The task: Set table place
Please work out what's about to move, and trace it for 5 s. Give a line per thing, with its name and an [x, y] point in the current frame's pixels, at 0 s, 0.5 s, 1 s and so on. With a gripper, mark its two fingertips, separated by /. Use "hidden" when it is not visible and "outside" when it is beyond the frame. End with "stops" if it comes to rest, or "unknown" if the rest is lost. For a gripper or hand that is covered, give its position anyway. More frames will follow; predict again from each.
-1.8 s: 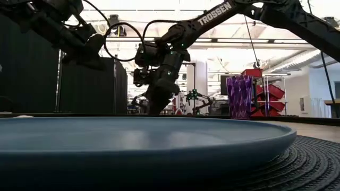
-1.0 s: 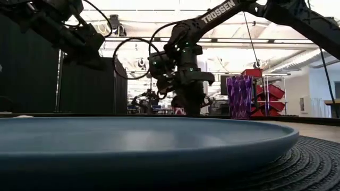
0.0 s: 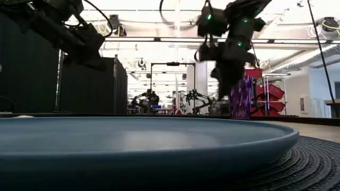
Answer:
right gripper: [219, 101]/[228, 100] [172, 102]/[176, 102] [177, 117]/[182, 117] [185, 119]/[190, 119] [194, 115]/[198, 115] [202, 111]/[206, 111] [207, 114]/[211, 114] [212, 119]/[220, 119] [214, 122]/[224, 122] [217, 122]/[223, 122] [227, 123]/[231, 123]

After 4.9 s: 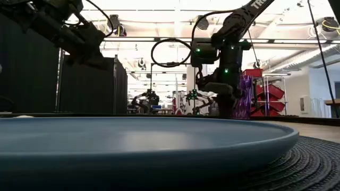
table knife: hidden [274, 130] [279, 130] [283, 131] [283, 131] [283, 131] [295, 133] [309, 135] [318, 137] [324, 138] [324, 138]
left gripper: [109, 67]/[106, 70] [109, 67]/[106, 70] [110, 66]/[107, 69] [111, 64]/[108, 67] [112, 64]/[109, 66] [113, 64]/[110, 67] [115, 63]/[112, 66] stops
right gripper: [223, 123]/[227, 123] [244, 125]/[249, 125] [256, 126]/[261, 126] [250, 125]/[256, 125] [249, 126]/[254, 126] [255, 129]/[260, 129] [269, 130]/[274, 130] [289, 132]/[295, 132] [318, 137]/[323, 137] [335, 140]/[339, 140] [335, 140]/[339, 140]

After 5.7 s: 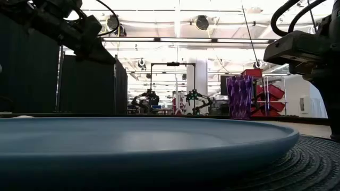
left gripper: [116, 61]/[114, 65] [116, 61]/[114, 65] [116, 61]/[114, 65] [116, 61]/[114, 65] [118, 59]/[115, 63] [121, 53]/[118, 58] [125, 58]/[122, 63] [131, 59]/[128, 64] stops
right gripper: [334, 140]/[339, 140] [333, 141]/[339, 141] [326, 133]/[339, 135] [310, 104]/[323, 106] [249, 20]/[254, 27] outside outside outside outside outside outside

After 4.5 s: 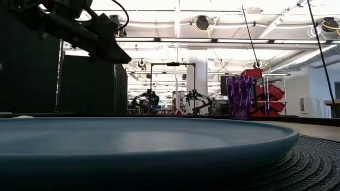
left gripper: [131, 59]/[128, 64] [131, 59]/[128, 64] [131, 59]/[128, 63] [132, 59]/[129, 63] [132, 59]/[129, 63] [132, 58]/[129, 63] [134, 54]/[131, 59] [136, 50]/[133, 55] stops
right gripper: outside outside outside outside outside outside outside outside outside [327, 129]/[332, 131] [294, 121]/[311, 123]

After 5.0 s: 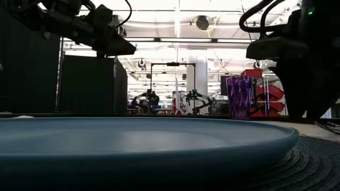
right gripper: [294, 121]/[311, 123] [292, 126]/[309, 126] [295, 132]/[311, 134] [300, 134]/[312, 134] [303, 135]/[315, 136] [303, 136]/[314, 137] [308, 137]/[319, 137] [317, 137]/[328, 138] [325, 138]/[337, 138] [326, 137]/[339, 137] [322, 134]/[339, 135]

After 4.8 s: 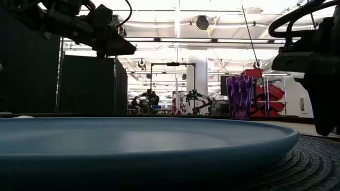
right gripper: [322, 135]/[339, 136] [321, 132]/[339, 134] [320, 130]/[338, 131] [329, 130]/[339, 132] [335, 136]/[339, 137] [339, 140]/[339, 141] [339, 141]/[339, 142] [336, 141]/[339, 142] [328, 140]/[339, 140] [323, 139]/[339, 139] [311, 124]/[329, 124]

